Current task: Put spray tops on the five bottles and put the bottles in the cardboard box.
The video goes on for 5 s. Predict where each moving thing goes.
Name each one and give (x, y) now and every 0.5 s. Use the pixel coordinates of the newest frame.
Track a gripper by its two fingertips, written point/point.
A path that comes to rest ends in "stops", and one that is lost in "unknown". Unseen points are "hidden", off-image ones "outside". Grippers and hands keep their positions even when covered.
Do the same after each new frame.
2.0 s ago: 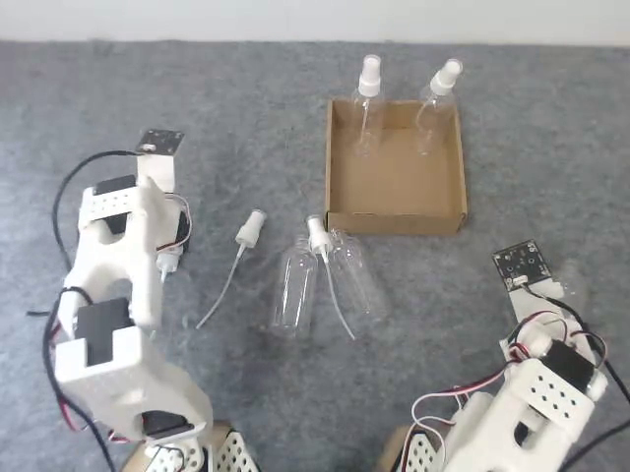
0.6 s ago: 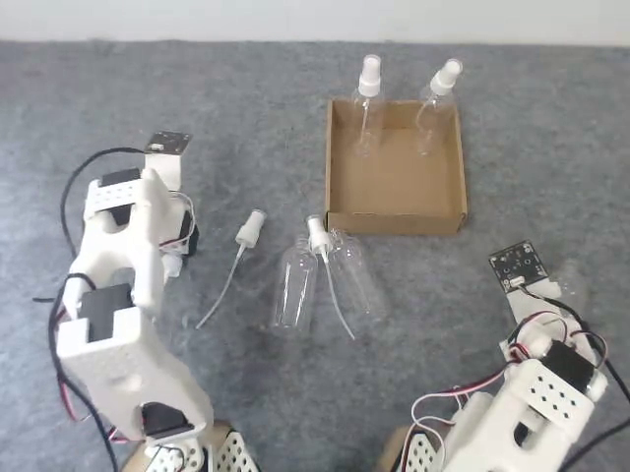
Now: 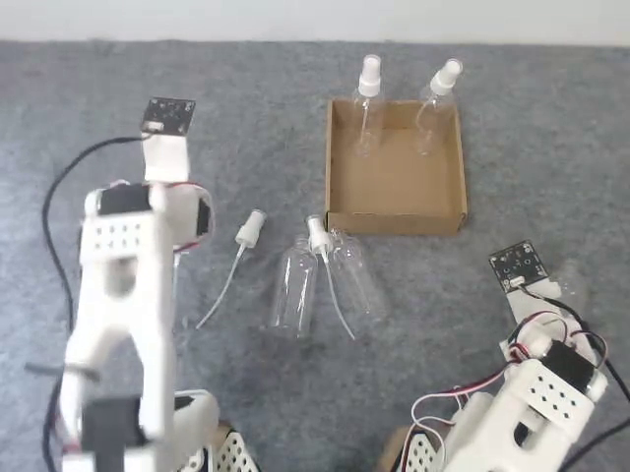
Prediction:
white spray top with tube: (176, 265) (187, 303) (190, 308) (191, 309) (191, 311) (191, 311) (191, 311) (191, 311) (188, 290) (200, 236) (202, 175)
clear plastic bottle: (572, 303) (572, 303) hidden hidden hidden hidden hidden hidden hidden hidden (305, 275)
left gripper: (170, 226)/(193, 226) (171, 251)/(195, 250) (174, 255)/(198, 254) (175, 256)/(198, 255) (175, 258)/(199, 257) (175, 258)/(199, 257) (175, 258)/(199, 257) (175, 258)/(199, 257) (172, 228)/(197, 224) (179, 167)/(205, 162) (168, 119)/(197, 110)
right gripper: (519, 329)/(555, 339) (516, 316)/(555, 321) (538, 291)/(583, 290) (542, 292)/(590, 293) (539, 290)/(591, 291) (518, 278)/(574, 275) (524, 276)/(573, 275) (534, 279)/(576, 279) (518, 238)/(561, 236) (362, 256)/(402, 236) (281, 279)/(316, 249)

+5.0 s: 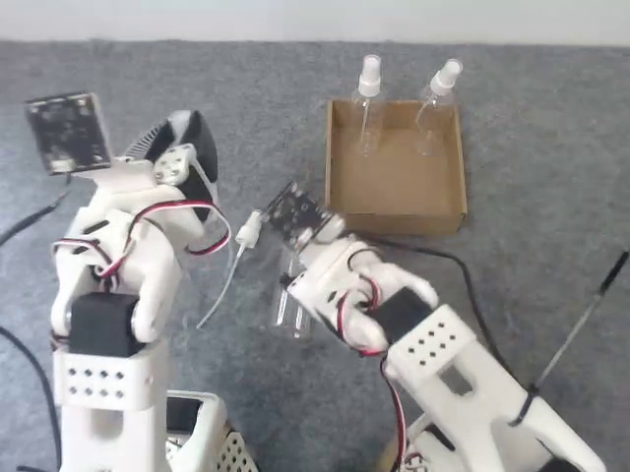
white spray top with tube: (202, 175) (199, 160) (203, 161) (216, 172) (255, 213) (258, 221) (263, 224) (269, 216) (271, 214) (276, 209) (276, 186)
clear plastic bottle: (305, 275) (285, 274) (284, 274) (285, 273) (290, 268) (290, 269) (291, 265) (292, 256) (293, 254) (294, 250) (294, 229)
left gripper: (168, 119)/(197, 110) (160, 103)/(188, 90) (167, 104)/(194, 93) (184, 117)/(211, 107) (232, 165)/(259, 162) (233, 178)/(262, 175) (235, 187)/(266, 185) (220, 171)/(256, 172) (196, 157)/(234, 156) (185, 154)/(224, 153) (158, 142)/(199, 137)
right gripper: (281, 279)/(316, 249) (251, 274)/(288, 245) (249, 273)/(287, 244) (249, 272)/(288, 243) (253, 270)/(292, 236) (256, 270)/(291, 232) (259, 266)/(293, 225) (261, 256)/(298, 218) (259, 250)/(298, 216) (262, 244)/(301, 212) (258, 216)/(297, 184)

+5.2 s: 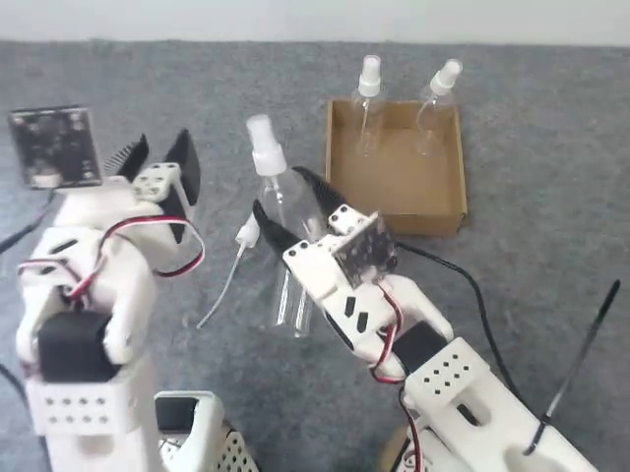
white spray top with tube: (276, 173) (270, 202) (286, 183) (302, 164) (280, 157) (248, 152) (310, 195) (431, 136) hidden hidden hidden
clear plastic bottle: (294, 216) (287, 243) (299, 225) (310, 207) (291, 199) (266, 194) (315, 220) (425, 160) hidden hidden hidden
left gripper: (144, 134)/(185, 128) (172, 118)/(225, 116) (153, 138)/(207, 134) (135, 158)/(188, 153) (169, 187)/(227, 200) (217, 217)/(281, 254) (218, 222)/(286, 244) stops
right gripper: (255, 200)/(293, 167) (252, 227)/(287, 194) (265, 210)/(305, 179) (278, 192)/(322, 165) (258, 188)/(304, 164) (229, 188)/(277, 166) (266, 200)/(317, 183) (401, 138)/(445, 134) (407, 152)/(448, 145) (417, 159)/(457, 152) (418, 160)/(458, 153)

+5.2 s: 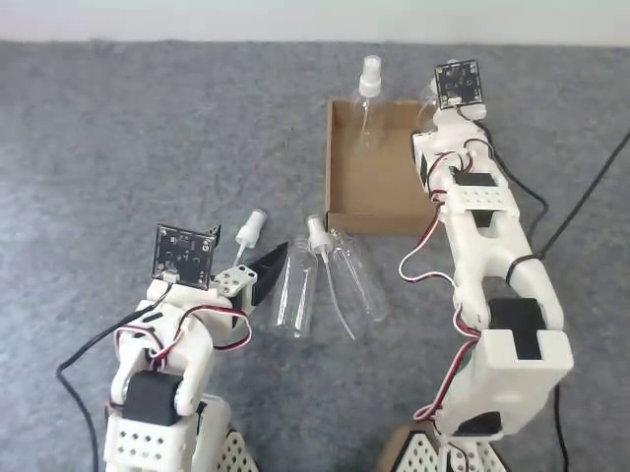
left gripper: (220, 225)/(289, 242) (220, 225)/(289, 242) (220, 225)/(289, 242) (220, 225)/(289, 242) (220, 225)/(289, 242) (220, 225)/(289, 242) (220, 225)/(289, 242) (220, 225)/(289, 242) (219, 225)/(287, 241) (219, 225)/(287, 241) (203, 224)/(272, 235)
right gripper: (418, 160)/(459, 153) (418, 160)/(459, 153) (418, 160)/(459, 153) (418, 160)/(459, 153) (418, 160)/(461, 153) (416, 158)/(467, 153) (428, 140)/(483, 137) (438, 123)/(494, 121) (455, 134)/(515, 132) (455, 166)/(516, 165) (354, 266)/(404, 244)

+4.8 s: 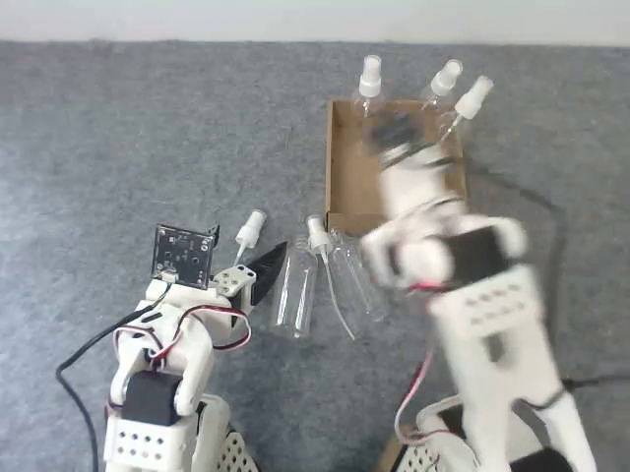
white spray top with tube: (236, 259) (236, 259) (236, 259) (236, 259) (236, 259) (236, 259) (236, 259) (232, 259) (220, 269) (210, 285) (211, 290)
clear plastic bottle: (358, 276) hidden hidden hidden hidden hidden (573, 285) (573, 285) (573, 285) hidden hidden
left gripper: (219, 225)/(287, 241) (179, 222)/(250, 225) (178, 222)/(249, 225) (177, 219)/(246, 221) (176, 216)/(242, 218) (194, 218)/(251, 222) (226, 223)/(268, 231) (236, 224)/(264, 229) (225, 230)/(249, 234) (214, 245)/(239, 250) (215, 250)/(240, 255)
right gripper: (374, 250)/(425, 231) (323, 290)/(372, 265) (329, 295)/(373, 272) (421, 294)/(463, 281) (513, 293)/(553, 290) (550, 297)/(590, 296) (552, 304)/(593, 302) (553, 306)/(594, 303) (551, 298)/(594, 296) (540, 284)/(585, 284) (526, 277)/(570, 278)

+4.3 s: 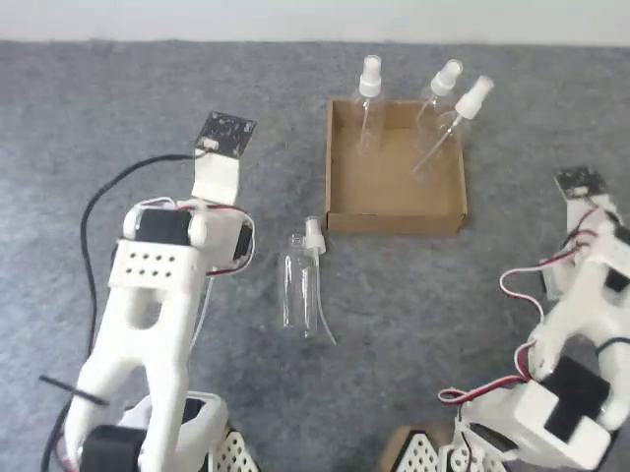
white spray top with tube: (210, 283) (211, 288) (212, 292) (213, 297) (213, 297) (203, 286) (188, 266) (160, 213) (157, 175) (192, 187) (228, 200)
left gripper: (214, 243)/(238, 248) (215, 248)/(239, 253) (216, 253)/(240, 258) (217, 258)/(241, 263) (217, 258)/(241, 263) (204, 244)/(229, 248) (182, 221)/(208, 223) (133, 160)/(165, 151) (114, 121)/(150, 106) (155, 136)/(189, 124) (195, 150)/(228, 142)
right gripper: (546, 287)/(591, 286) (532, 280)/(576, 280) (517, 273)/(561, 274) (502, 266)/(546, 268) (507, 273)/(549, 273) (462, 264)/(503, 258) (384, 244)/(425, 228) (298, 276)/(336, 250) (242, 294)/(278, 261) (243, 288)/(278, 249) (245, 282)/(279, 237)

